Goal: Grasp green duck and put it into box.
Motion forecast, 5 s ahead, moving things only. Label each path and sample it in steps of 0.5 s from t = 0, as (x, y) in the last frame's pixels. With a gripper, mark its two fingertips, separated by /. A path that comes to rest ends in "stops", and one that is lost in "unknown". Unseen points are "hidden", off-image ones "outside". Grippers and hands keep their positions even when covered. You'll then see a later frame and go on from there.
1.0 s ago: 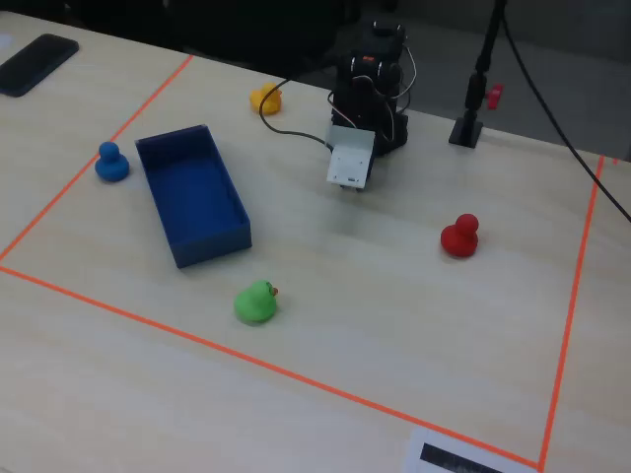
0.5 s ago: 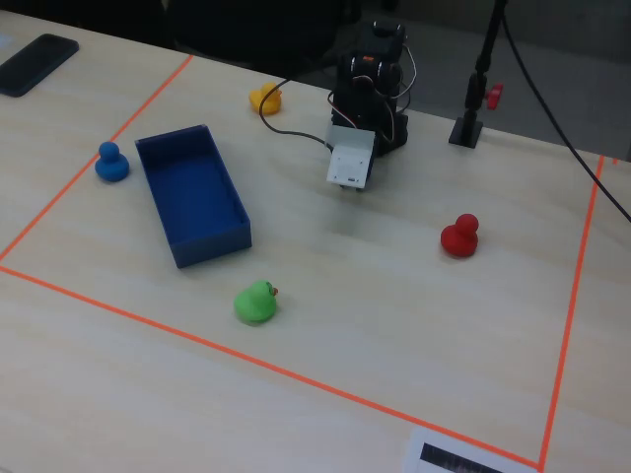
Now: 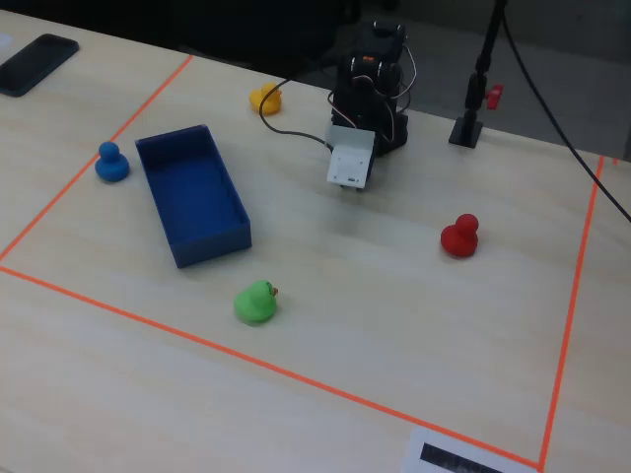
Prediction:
green duck: (256, 303) (256, 303) (256, 303) (256, 303) (256, 303) (256, 303) (256, 303) (257, 304) (257, 304) (226, 263) (186, 212)
gripper: (346, 190)/(353, 191) (346, 190)/(353, 191) (346, 190)/(353, 191) (346, 189)/(349, 190) (330, 198)/(342, 200) (265, 229)/(289, 236) (249, 279)/(274, 289) (246, 303)/(271, 314) (244, 312)/(269, 322) (240, 312)/(252, 317) (218, 275)/(224, 278)

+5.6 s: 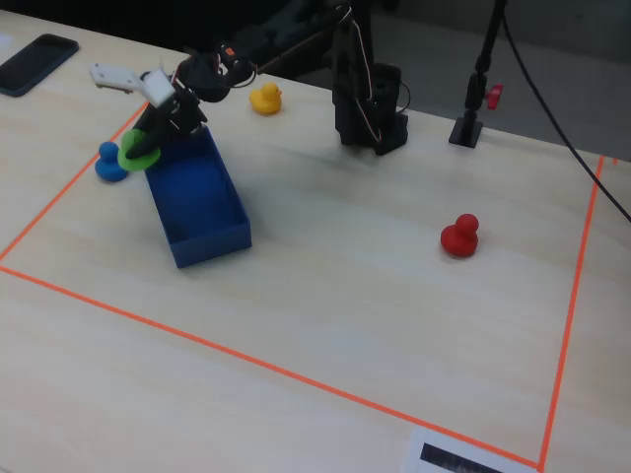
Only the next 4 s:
green duck: (139, 150) (169, 137) (193, 176) (193, 196) (191, 212) stops
gripper: (121, 155)/(123, 157) (152, 142)/(153, 144) (170, 157)/(172, 167) (172, 155)/(175, 163) (281, 172)/(281, 172) (335, 189)/(335, 189) (343, 188)/(343, 188) stops

